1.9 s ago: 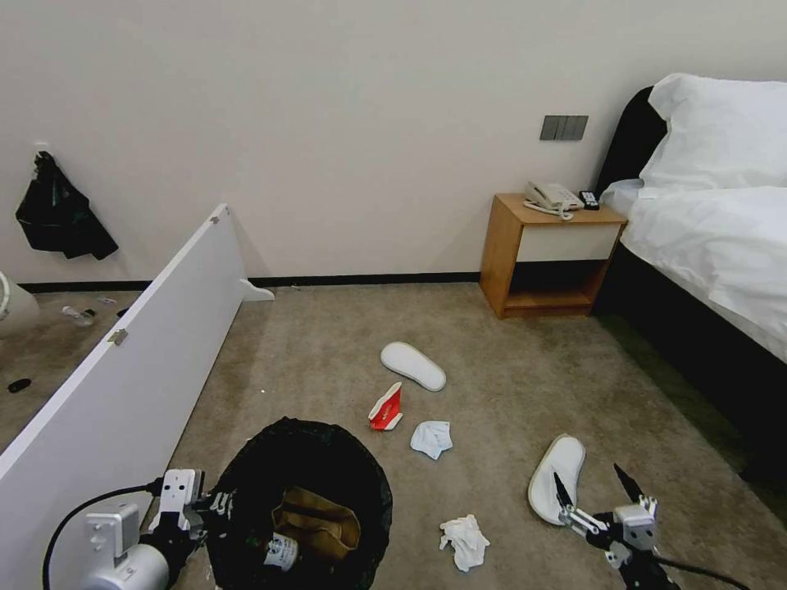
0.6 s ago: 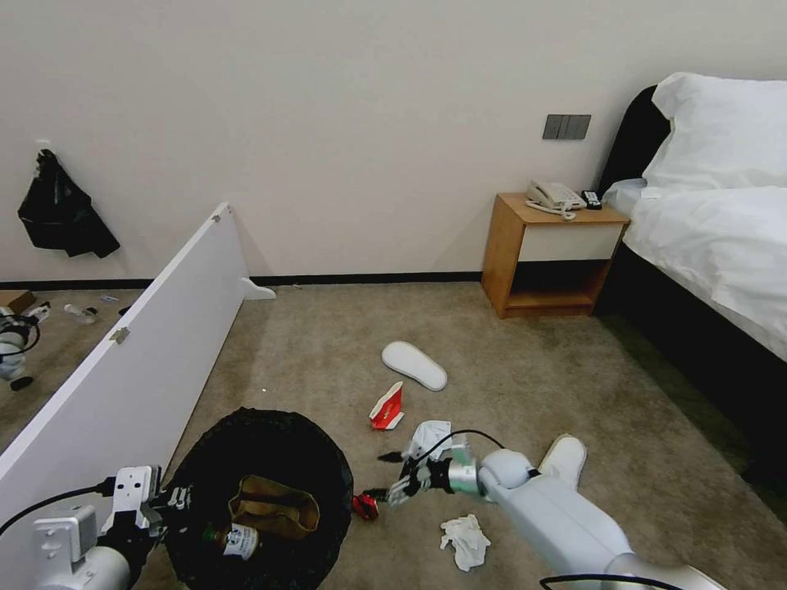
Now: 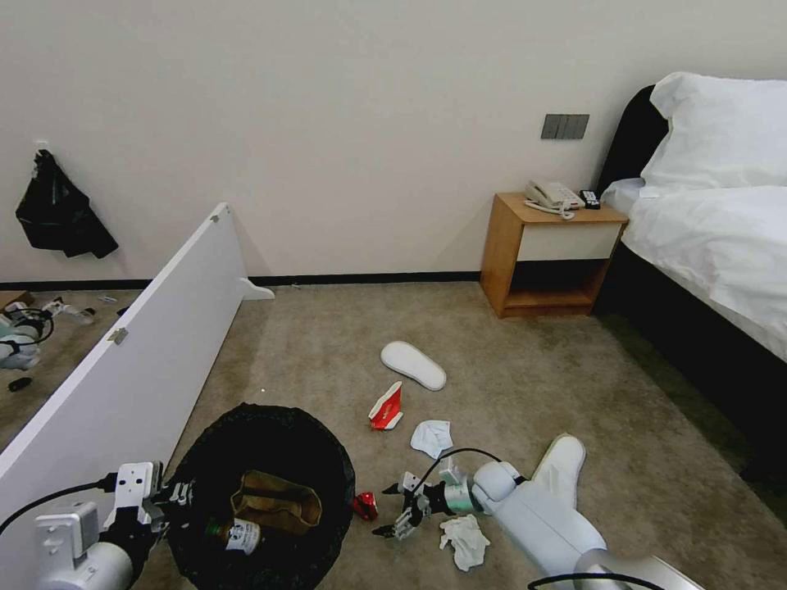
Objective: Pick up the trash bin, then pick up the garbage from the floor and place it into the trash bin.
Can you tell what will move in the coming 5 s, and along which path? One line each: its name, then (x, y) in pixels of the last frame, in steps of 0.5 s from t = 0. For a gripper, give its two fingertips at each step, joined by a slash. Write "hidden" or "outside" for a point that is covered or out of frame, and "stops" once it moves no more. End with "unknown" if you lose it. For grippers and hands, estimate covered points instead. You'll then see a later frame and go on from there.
crushed red can: (363, 505) (360, 506) (357, 508) (352, 516) (351, 515) (350, 515) (350, 515) hidden hidden hidden hidden
robot's right gripper: (387, 493)/(376, 532) (381, 498)/(370, 528) (372, 508)/(368, 517) (375, 511)/(375, 512) (374, 502)/(372, 506) (379, 490)/(369, 513) (385, 462)/(368, 497) (364, 434)/(349, 469) (363, 478)/(358, 517) (370, 491)/(365, 531) (376, 490)/(368, 529)

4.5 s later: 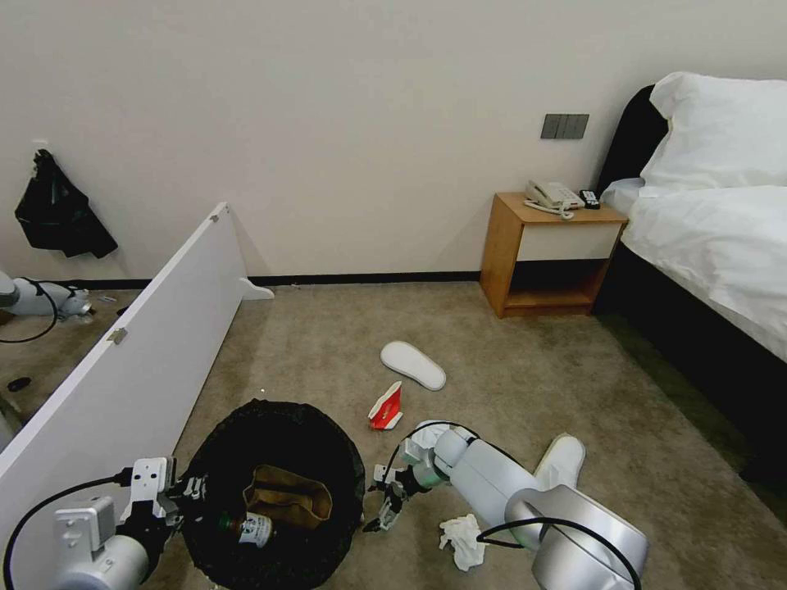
robot's right gripper: (370, 491)/(365, 531) (376, 490)/(368, 529) (371, 489)/(360, 527) (336, 488)/(321, 525) (361, 488)/(347, 525) (374, 487)/(359, 523) (368, 490)/(352, 527) (360, 481)/(351, 523) (357, 487)/(351, 531) (353, 487)/(350, 532) (352, 509)/(349, 544)

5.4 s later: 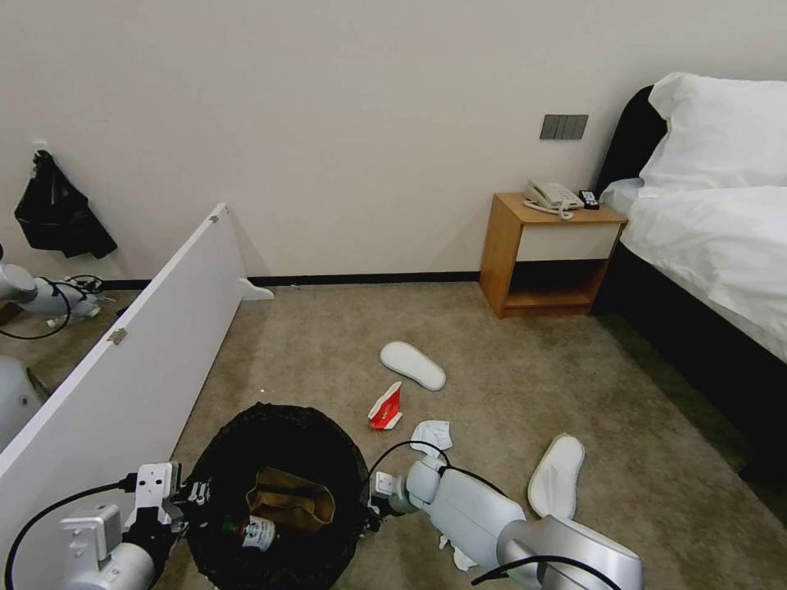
trash bin with black liner: (277, 499) (281, 500) (306, 503) (315, 505) (324, 511) (319, 507) (322, 507) (314, 517) (305, 525) (290, 506) (288, 501)
crushed red can: hidden hidden (353, 361) (341, 398) (332, 500) (334, 529) (339, 545) (330, 562) (324, 568) (309, 544) (304, 537)
robot's left gripper: (209, 470)/(211, 470) (210, 470)/(212, 470) (246, 468)/(247, 468) (256, 469)/(258, 469) (269, 483)/(270, 483) (259, 476)/(260, 476) (265, 474)/(267, 474) (256, 490)/(258, 490) (246, 497)/(248, 497) (230, 480)/(231, 479) (232, 467)/(234, 467)
robot's right gripper: (353, 509)/(350, 533) (332, 453)/(323, 473) (365, 362)/(352, 377) (341, 405)/(338, 433) (339, 445)/(341, 486) (349, 419)/(350, 478) (512, 355)/(470, 366) (577, 407)/(526, 413) (573, 415)/(520, 423) (551, 415)/(501, 424) (534, 444)/(490, 452)

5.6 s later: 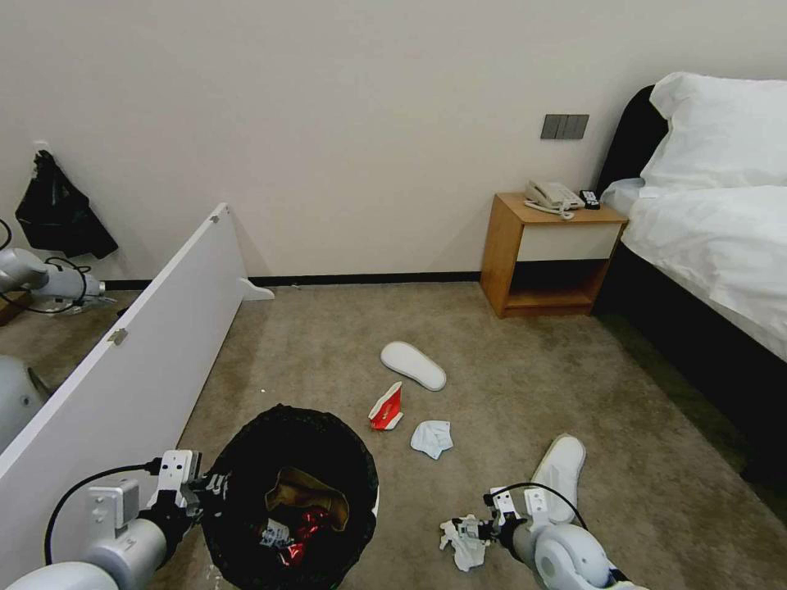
trash bin with black liner: (290, 499) (289, 499) (288, 498) (288, 498) (292, 498) (301, 500) (308, 503) (315, 507) stops
crushed red can: (303, 536) (301, 536) (300, 537) (300, 537) (305, 538) (314, 543) (321, 549) (328, 556) (334, 562) stops
crumpled white tissue: (465, 541) (465, 541) (465, 541) (466, 541) (473, 526) (454, 479) (389, 416) (343, 402) (328, 461) (325, 495) (329, 513)
robot's left gripper: (232, 466)/(234, 466) (231, 467)/(233, 467) (230, 466)/(232, 466) (229, 465)/(230, 465) (231, 464)/(233, 465) (243, 463)/(245, 463) (254, 469)/(255, 469) (256, 472)/(258, 472) stops
robot's right gripper: (498, 513)/(457, 519) (492, 537)/(450, 537) (487, 544)/(446, 544) (482, 545)/(463, 545) (479, 546)/(479, 546) (489, 475)/(489, 475) (436, 364)/(436, 364) (344, 404)/(344, 404) (331, 445)/(331, 448) (334, 433)/(333, 469) (454, 320)/(417, 334)

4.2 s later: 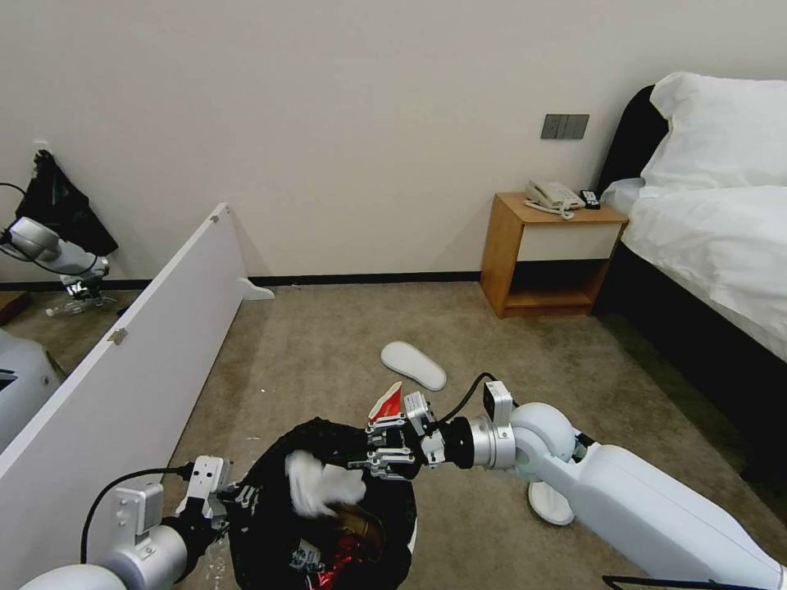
crumpled white tissue: (322, 484) (326, 502) (331, 520) (331, 517) (328, 522) (324, 529) (324, 531) (325, 529) stops
white slipper: (556, 479) (556, 479) (556, 479) (556, 479) (556, 479) (556, 479) (556, 479) (557, 481) (560, 490) (564, 500) (567, 510)
robot's left gripper: (265, 478)/(267, 478) (264, 477)/(265, 478) (260, 477)/(261, 477) (260, 475)/(261, 476) (260, 482)/(261, 482) stops
robot's right gripper: (331, 444)/(330, 461) (340, 407)/(335, 451) (517, 359)/(468, 367) (564, 394)/(515, 397) (611, 457)/(554, 465) (626, 475)/(564, 478) (620, 482)/(560, 485) stops

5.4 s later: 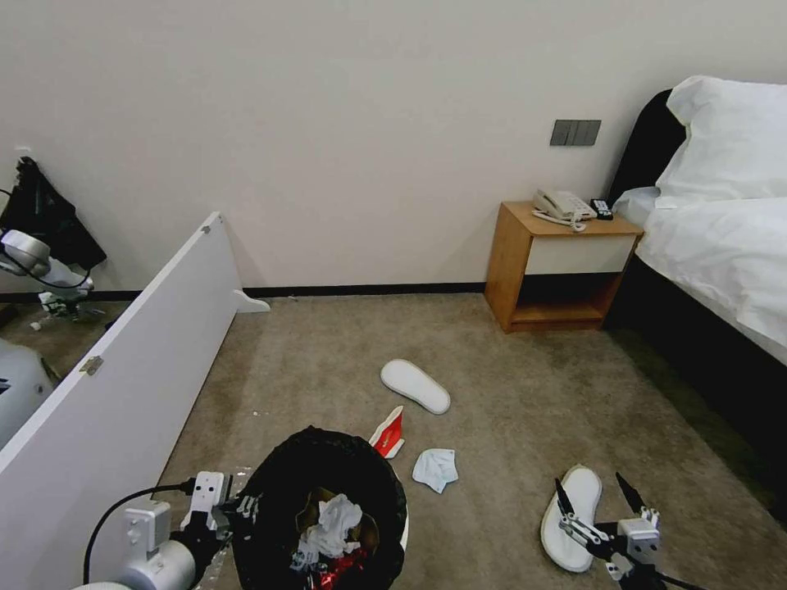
trash bin with black liner: (320, 519) (325, 522) (331, 526) (320, 520) (312, 512) (308, 508) (308, 508) (309, 508) (315, 511) (335, 516) (350, 520)
crushed red can: (336, 572) (341, 576) (347, 580) (335, 574) (326, 565) (321, 560) (320, 560) (322, 561) (327, 567) (347, 575) (363, 581)
crumpled white tissue: (333, 527) (338, 533) (343, 538) (334, 530) (325, 520) (320, 516) (320, 515) (323, 517) (329, 522) (348, 530) (364, 537)
white slipper: (571, 519) (573, 525) (575, 531) (575, 531) (575, 531) (575, 531) (575, 531) (577, 526) (567, 492) (472, 432) (397, 383)
robot's left gripper: (261, 486)/(263, 486) (276, 491)/(277, 491) (277, 489)/(279, 489) (265, 487)/(267, 487) (256, 475)/(257, 475) (252, 475)/(254, 475) (251, 473)/(253, 473) (253, 474)/(255, 474) (254, 474)/(256, 475) (285, 471)/(286, 472) (298, 489)/(300, 489)
robot's right gripper: (617, 480)/(557, 484) (625, 484)/(566, 488) (630, 477)/(571, 478) (640, 487)/(579, 475) (609, 535)/(558, 513) (602, 546)/(552, 529) (586, 541)/(557, 531) (575, 540)/(574, 540) (588, 504)/(588, 504) (493, 378)/(493, 378) (417, 428)/(417, 428)

